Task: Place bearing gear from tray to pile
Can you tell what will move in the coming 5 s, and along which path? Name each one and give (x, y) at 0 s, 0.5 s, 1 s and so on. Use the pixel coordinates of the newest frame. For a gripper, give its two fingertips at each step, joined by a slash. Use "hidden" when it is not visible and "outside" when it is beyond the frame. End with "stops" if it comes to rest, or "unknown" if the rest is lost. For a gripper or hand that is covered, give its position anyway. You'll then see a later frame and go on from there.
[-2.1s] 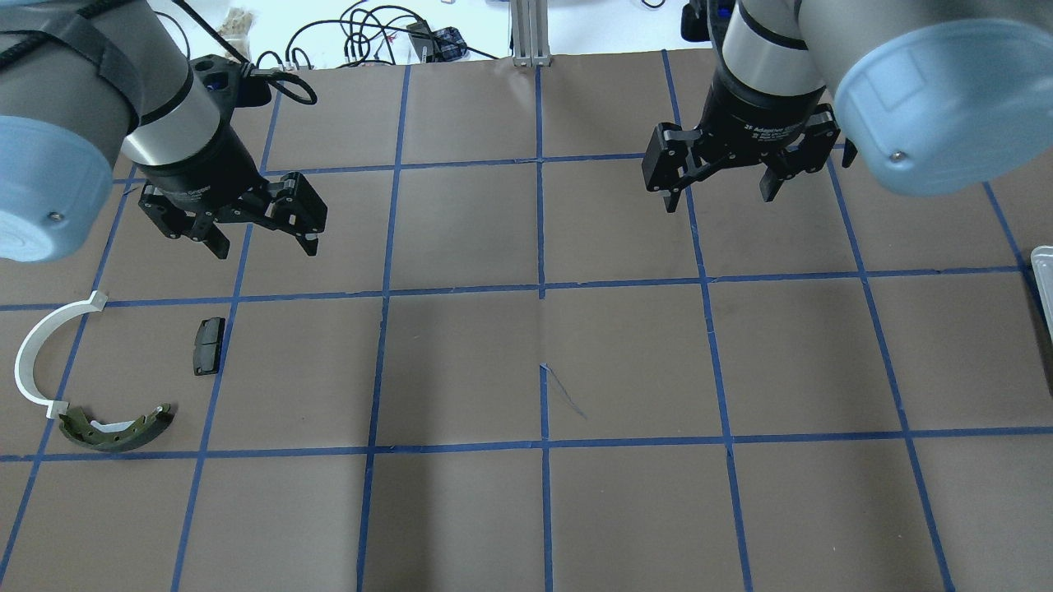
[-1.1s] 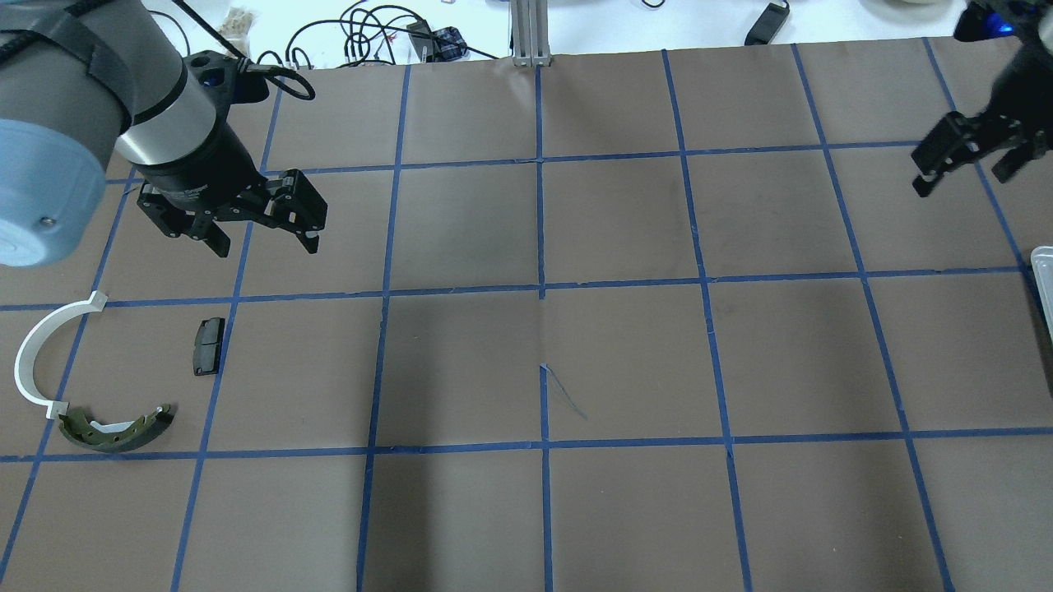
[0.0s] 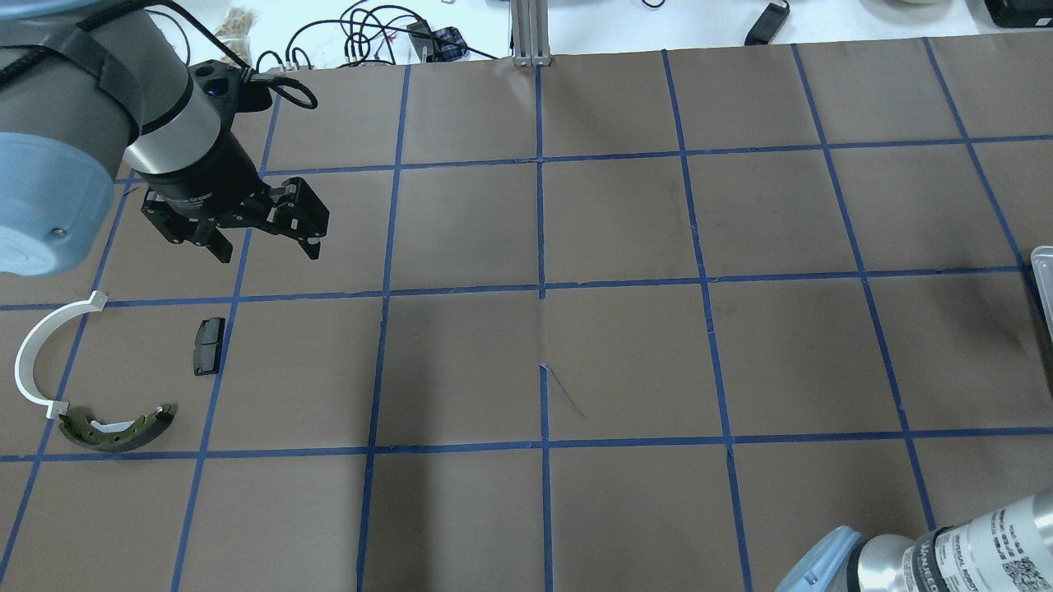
small black bearing gear: hidden hidden hidden hidden hidden (564, 322) (526, 344) (512, 348) stops
robot's left gripper: (234, 256)/(314, 253) (234, 257)/(314, 253) (236, 254)/(315, 252) (236, 248)/(315, 247) (235, 243)/(314, 242) (239, 245)/(317, 244) (238, 249)/(316, 248) (244, 258)/(321, 255) (289, 266)/(363, 259) (392, 273)/(459, 269) (453, 302)/(516, 305)
robot's right gripper: outside outside outside outside (850, 242)/(861, 239) (603, 302)/(613, 300) (526, 339)/(539, 338) (557, 295)/(606, 283) (713, 239)/(775, 225) (901, 234)/(964, 219) outside

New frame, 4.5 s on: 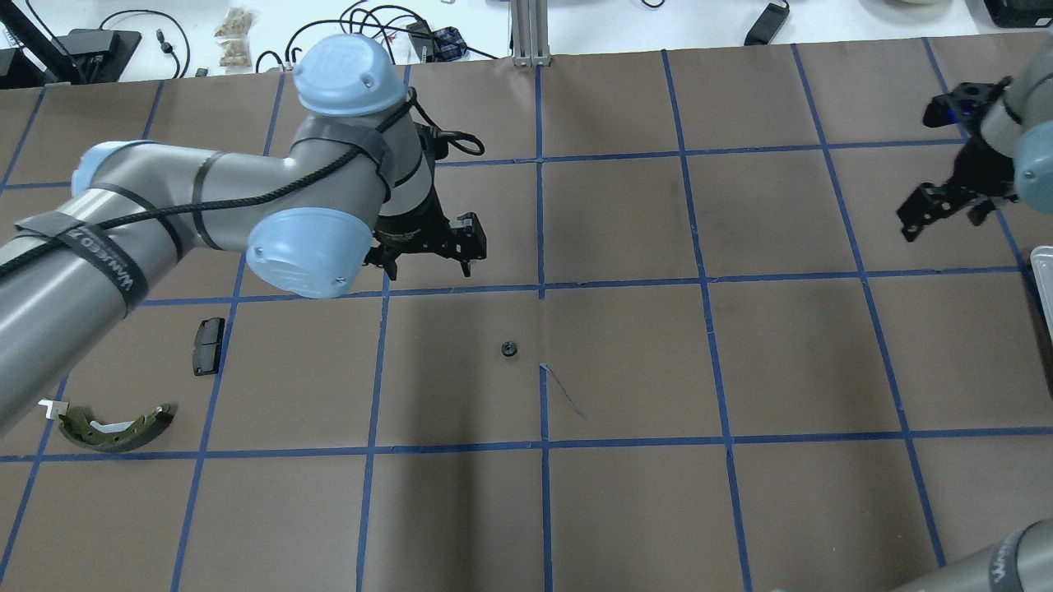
small black bearing gear: (510, 349) (510, 349) (510, 349) (510, 349) (510, 349) (488, 335) (419, 292) (297, 268) (186, 297) (150, 326) (150, 344)
robot's left gripper: (398, 275)/(464, 271) (455, 305)/(518, 308) (474, 333)/(532, 336) (482, 345)/(536, 349) (495, 352)/(530, 355) (502, 348)/(517, 349) (442, 301)/(458, 301) (298, 266)/(314, 266) (178, 299)/(193, 299) (146, 325)/(160, 326) (147, 344)/(160, 345)
robot's right gripper: (916, 235)/(979, 221) outside outside outside outside outside outside outside outside outside (883, 213)/(898, 209)

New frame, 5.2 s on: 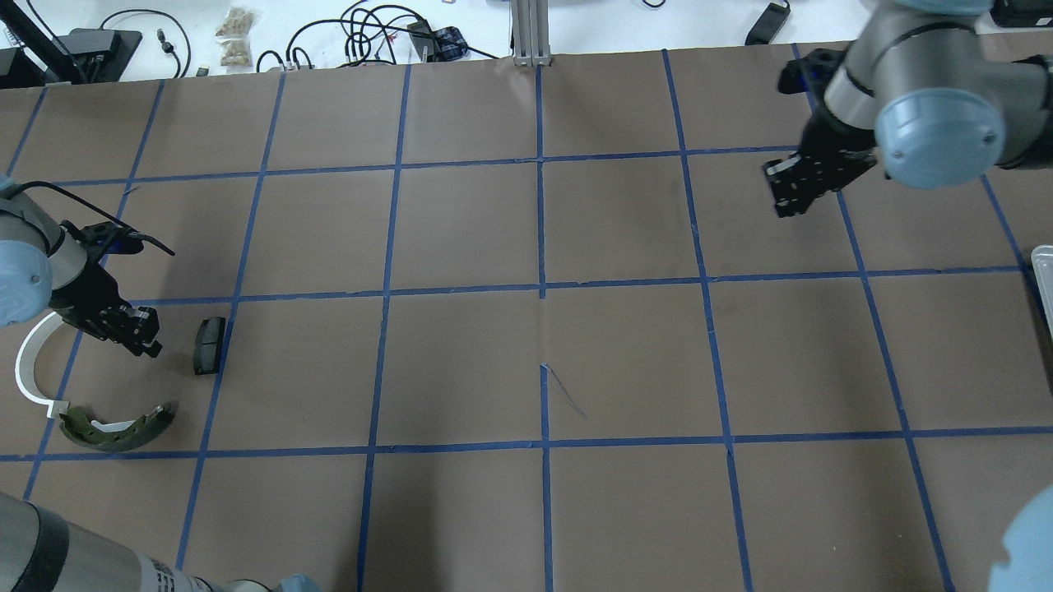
small black bearing gear: hidden (548, 283) (513, 315) (473, 350) (451, 370) (451, 370) (451, 370) (451, 370) (451, 371) (447, 368) (414, 338)
robot's left gripper: (144, 351)/(157, 352) (145, 355)/(157, 356) (125, 346)/(166, 349) (145, 308)/(199, 312) (262, 280)/(321, 285) (377, 307)/(437, 312) (411, 358)/(468, 363) (427, 370)/(472, 374) (430, 373)/(469, 377) (443, 378)/(458, 379) (414, 335)/(428, 336)
robot's right gripper: (782, 212)/(798, 209) (563, 269)/(579, 269) (479, 328)/(505, 329) (530, 258)/(592, 256) (662, 180)/(728, 174) (678, 173)/(759, 160) (688, 230)/(778, 216) (728, 203)/(819, 195) (724, 172)/(815, 166) (724, 176)/(815, 174) (722, 179)/(813, 177)

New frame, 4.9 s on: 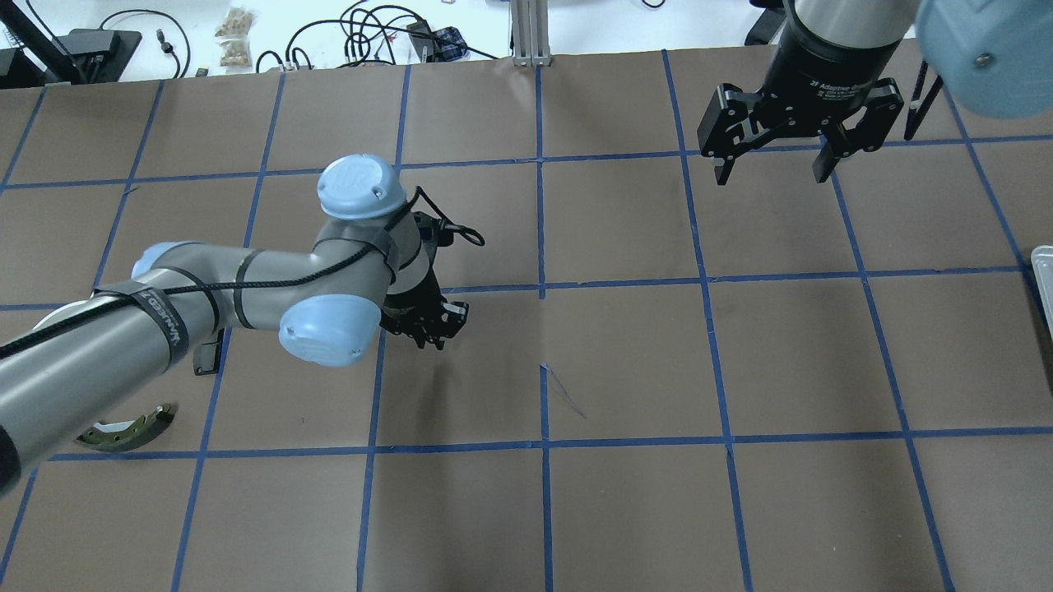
small black bearing gear: (429, 342) (272, 297) (169, 310) (137, 324) (131, 339) (131, 347) (135, 350) stops
robot's left gripper: (423, 343)/(437, 344) (272, 292)/(286, 293) (167, 310)/(180, 312) (133, 324)/(145, 326) (121, 339)/(133, 340) (127, 349)/(139, 351) (127, 352)/(139, 353) (130, 355)/(143, 357) (103, 340)/(147, 346) (113, 281)/(166, 287) (172, 236)/(234, 242)

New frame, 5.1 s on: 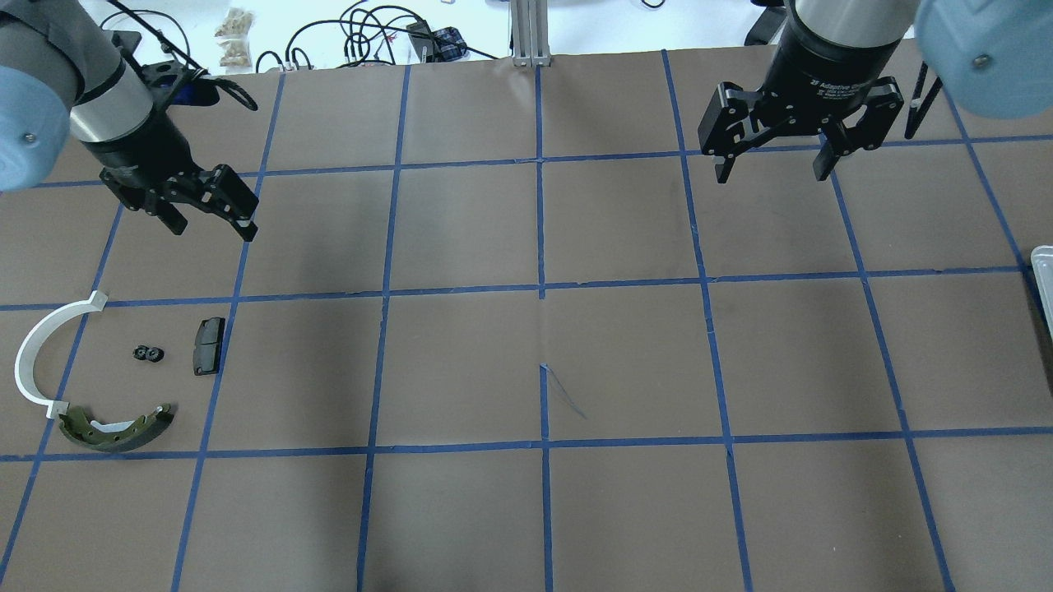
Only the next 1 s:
robot's left gripper: (186, 231)/(250, 238) (231, 240)/(303, 250) (226, 273)/(305, 277)

